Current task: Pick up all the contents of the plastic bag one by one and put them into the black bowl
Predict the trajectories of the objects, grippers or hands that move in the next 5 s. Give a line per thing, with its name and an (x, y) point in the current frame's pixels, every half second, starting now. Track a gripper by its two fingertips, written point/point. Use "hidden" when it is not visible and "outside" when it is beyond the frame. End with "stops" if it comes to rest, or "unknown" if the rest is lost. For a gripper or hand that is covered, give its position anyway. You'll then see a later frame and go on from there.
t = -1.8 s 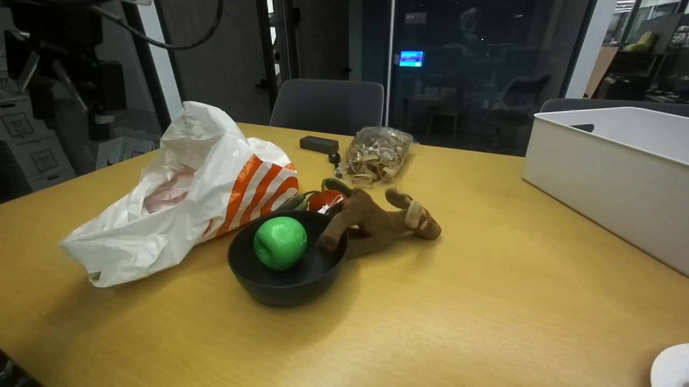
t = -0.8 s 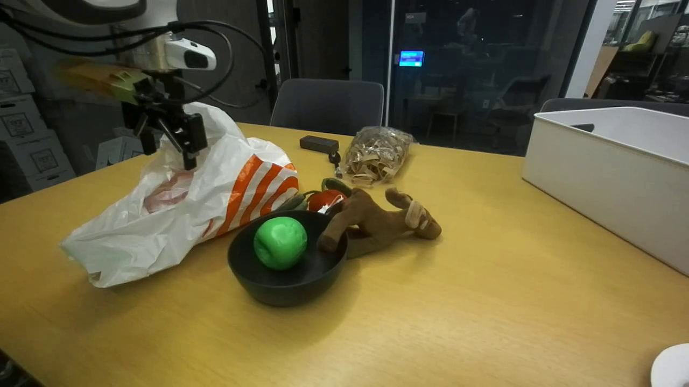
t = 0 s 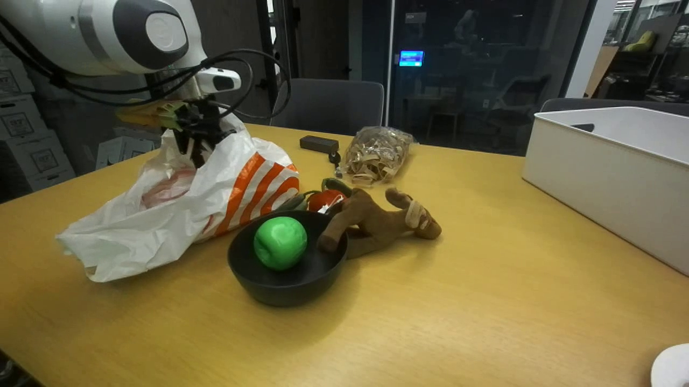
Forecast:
white plastic bag with orange stripes: (183, 199) (183, 200) (187, 199) (198, 196) (200, 197) (192, 198) stops
yellow tub with orange lid: hidden hidden hidden hidden hidden hidden (174, 140) (207, 161) (223, 192) (246, 216) (276, 247)
gripper: (234, 179)/(204, 173) (240, 182)/(212, 180) (237, 185)/(209, 182) (239, 196)/(222, 192) (233, 185)/(221, 183) (205, 177)/(191, 175) (180, 152)/(163, 151) (205, 175)/(195, 173) (214, 208)/(208, 203) (245, 238)/(243, 234) (253, 228)/(251, 221)

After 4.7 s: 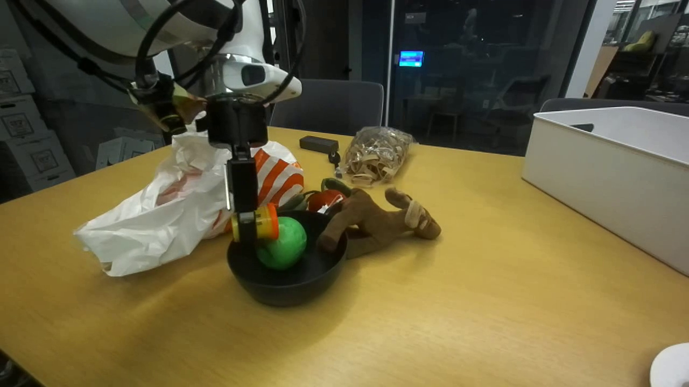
white plastic bag with orange stripes: (192, 195) (192, 195) (192, 195) (192, 195) (192, 195) (192, 195) (200, 188) (209, 185) (218, 182) stops
yellow tub with orange lid: (255, 224) (287, 259) (298, 271) stops
gripper: (249, 241)/(248, 236) (250, 209)/(247, 199) (192, 157)/(181, 145) (171, 152)/(144, 140) (215, 171)/(187, 162) (243, 178)/(221, 171) (266, 180)/(246, 172) (282, 180)/(263, 172) (283, 187)/(267, 181) (277, 187)/(272, 186) (257, 186)/(248, 184)

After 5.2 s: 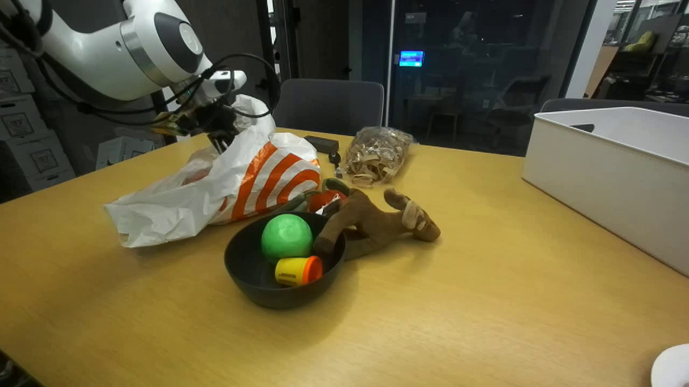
white plastic bag with orange stripes: (219, 184) (219, 180) (222, 177) (231, 175) (237, 171) (243, 168) stops
gripper: (256, 175)/(243, 172) (263, 162)/(252, 152) (269, 167)/(264, 154) (280, 165)/(275, 154) (301, 173)/(293, 163) (305, 165)/(295, 157) (316, 177)/(307, 170) (315, 176)/(307, 168) (283, 174)/(272, 162) (248, 145)/(234, 133) (215, 84)/(194, 68)

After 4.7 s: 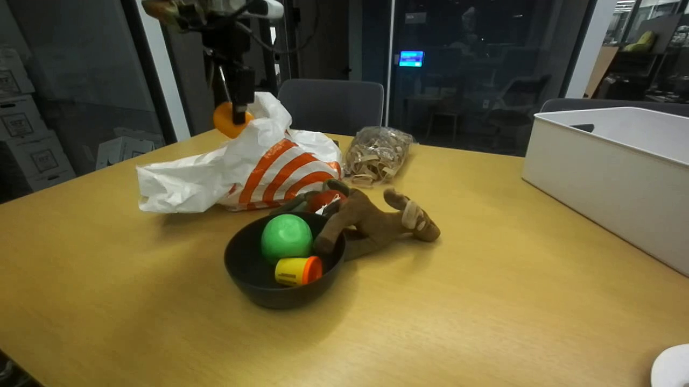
orange fruit: (234, 119) (228, 133) (224, 150) (237, 187) (249, 224) (255, 244) stops
green apple: (286, 240) (286, 240) (287, 240) (295, 239) (302, 238) stops
gripper: (240, 124)/(223, 112) (216, 84)/(196, 67) (228, 164)/(218, 142) (255, 230)/(254, 207) (258, 208)/(257, 182) (211, 114)/(197, 100) (198, 107)/(172, 96) (228, 146)/(202, 135) (247, 167)/(223, 155) (264, 190)/(241, 176) (266, 193)/(250, 183)

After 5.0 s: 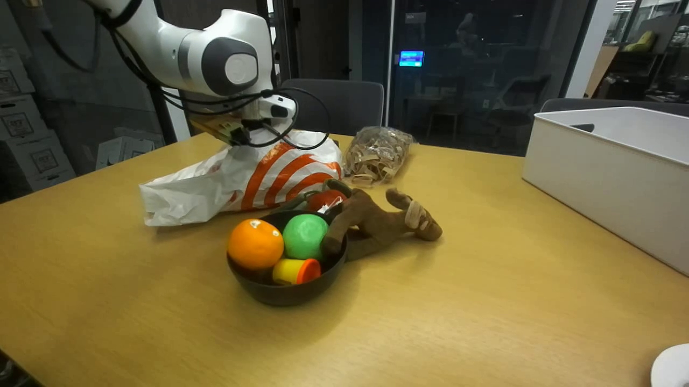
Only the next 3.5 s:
small red and green toy: hidden hidden (189, 106) (201, 114) (237, 172) (266, 220) (270, 223) hidden
gripper: (266, 193)/(250, 183) (265, 179)/(252, 172) (215, 131)/(198, 120) (211, 113)/(194, 100) (244, 195)/(237, 178) (279, 238)/(279, 218) (273, 232)/(275, 199) (235, 177)/(235, 148)

